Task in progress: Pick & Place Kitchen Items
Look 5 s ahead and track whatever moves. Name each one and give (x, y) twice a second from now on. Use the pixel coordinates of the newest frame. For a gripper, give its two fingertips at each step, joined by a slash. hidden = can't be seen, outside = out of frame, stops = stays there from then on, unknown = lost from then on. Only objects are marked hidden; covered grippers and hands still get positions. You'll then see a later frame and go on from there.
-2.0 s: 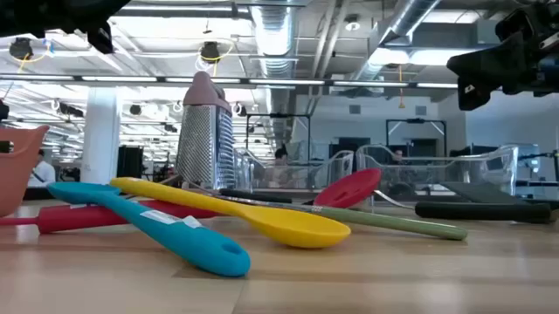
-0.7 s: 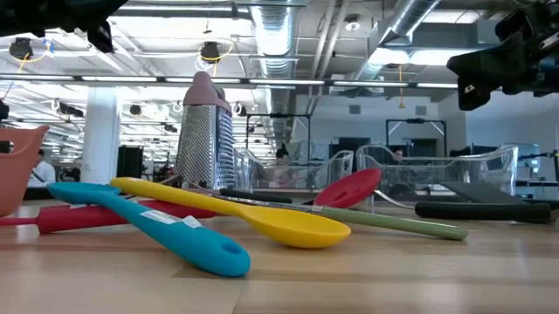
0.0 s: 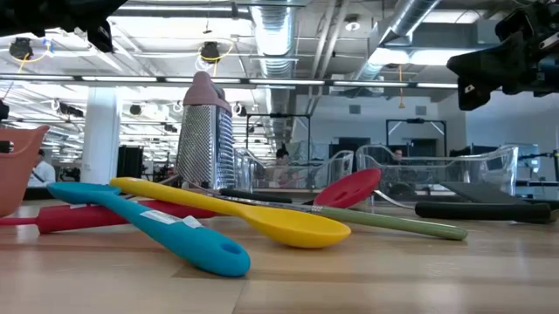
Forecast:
robot's left gripper: outside outside outside outside outside outside outside outside (200, 1)/(200, 0) outside (241, 61)/(241, 61)
robot's right gripper: (449, 62)/(448, 63) (449, 62)/(448, 63) (449, 62)/(448, 63) (449, 62)/(448, 63) (449, 62)/(448, 63) (449, 62)/(448, 63) (449, 63)/(448, 64) (449, 62)/(448, 63) (449, 61)/(448, 62) (450, 46)/(449, 47) (449, 55)/(449, 56)

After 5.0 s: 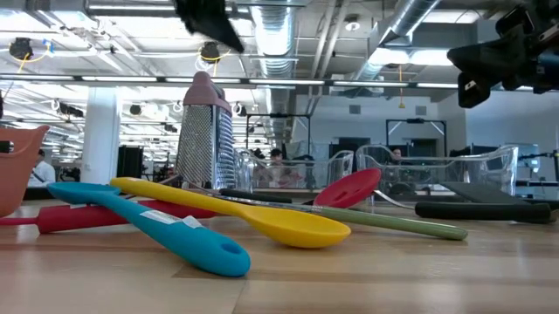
black spatula with metal shaft: (203, 190) (203, 190) (203, 190) (203, 190) (203, 190) (203, 191) (201, 192) (199, 191) (201, 157) (207, 92) (212, 54)
robot's left gripper: (241, 61)/(241, 61) (212, 144)/(212, 144) (210, 160)/(211, 160) (199, 176)/(203, 176) (194, 190)/(197, 191) (192, 213)/(195, 215) (198, 208)/(199, 208) (200, 206)/(201, 206) (215, 166)/(216, 165) (222, 67)/(222, 65) (224, 52)/(224, 50)
robot's right gripper: (449, 55)/(449, 56) (449, 65)/(448, 66) (449, 68)/(448, 68) stops

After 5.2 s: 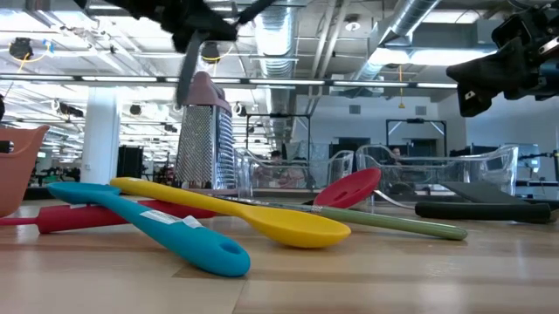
black spatula with metal shaft: (214, 42) (245, 38) (287, 39) (320, 48) (332, 56) (332, 56) (333, 55) (335, 52) stops
robot's left gripper: (238, 32)/(239, 30) (272, 26)/(272, 25) (314, 23)/(315, 23) (349, 40)/(350, 40) (350, 40)/(351, 40) (350, 40)/(352, 40) (352, 38)/(353, 38) (356, 33)/(357, 33) (359, 29)/(360, 28) stops
robot's right gripper: (449, 71)/(448, 72) (449, 66)/(448, 67) (455, 21)/(454, 22) (458, 7)/(457, 8) (434, 28)/(434, 28) (420, 14)/(420, 14) (392, 4)/(392, 4) (383, 18)/(380, 27) outside/(370, 13) outside/(347, 7) outside/(347, 3)

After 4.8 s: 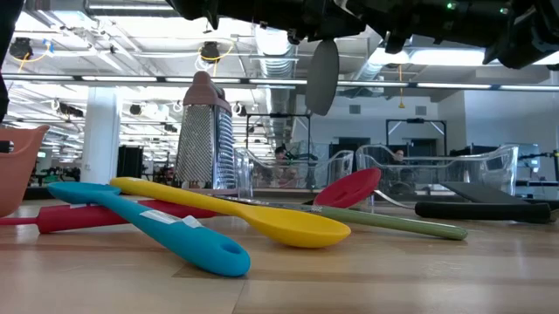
black spatula with metal shaft: (338, 49) (337, 54) (336, 56) (338, 56) (355, 59) (385, 75) (403, 104) (421, 134) (432, 162) (429, 180) (425, 185)
robot's left gripper: (358, 29)/(360, 28) (358, 29)/(360, 28) (358, 29)/(360, 28) (357, 31)/(359, 29) (342, 8)/(345, 6) (273, 1)/outside (242, 32)/(243, 29) (239, 44)/(240, 41) stops
robot's right gripper: outside/(347, 3) outside/(348, 2) outside/(348, 1) outside/(348, 4) (358, 1)/(359, 5) (388, 29)/(390, 31) (384, 55)/(388, 55) (385, 113)/(388, 113) (390, 152)/(393, 152) (384, 151)/(392, 149) (371, 70)/(374, 76)

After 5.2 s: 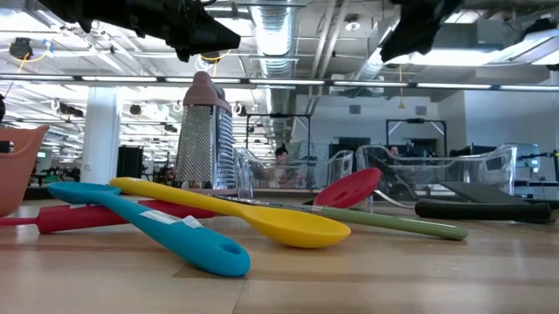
robot's left gripper: (239, 44)/(240, 41) (239, 39)/(239, 36) (232, 11)/(230, 6) (230, 4)/outside outside outside (286, 39)/(286, 39) (254, 104)/(254, 103) (250, 147)/(239, 147) (228, 189)/(207, 192) (220, 216)/(201, 222)
robot's right gripper: (381, 57)/(381, 61) (394, 38)/(393, 39) (394, 52)/(394, 52) (390, 65)/(390, 65) (391, 57)/(391, 57) (398, 57)/(398, 57) (399, 61)/(399, 61) (400, 62)/(400, 62) (401, 66)/(401, 67) (403, 70)/(403, 71) (403, 71)/(403, 71)

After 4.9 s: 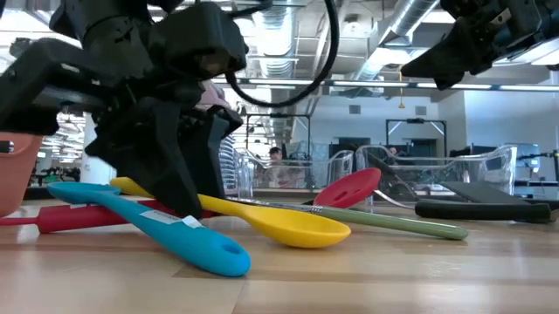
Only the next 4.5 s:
yellow spoon: (245, 213) (247, 208) (246, 182) (257, 31) hidden (283, 12) (286, 10) (296, 28) (305, 79) (300, 123)
robot's left gripper: (221, 213)/(201, 218) (216, 219)/(205, 223) (219, 190)/(218, 190) outside outside (277, 15)/(277, 14) (299, 13)/(300, 12) (304, 20)/(304, 20) (311, 86)/(311, 86) (301, 131)/(301, 131)

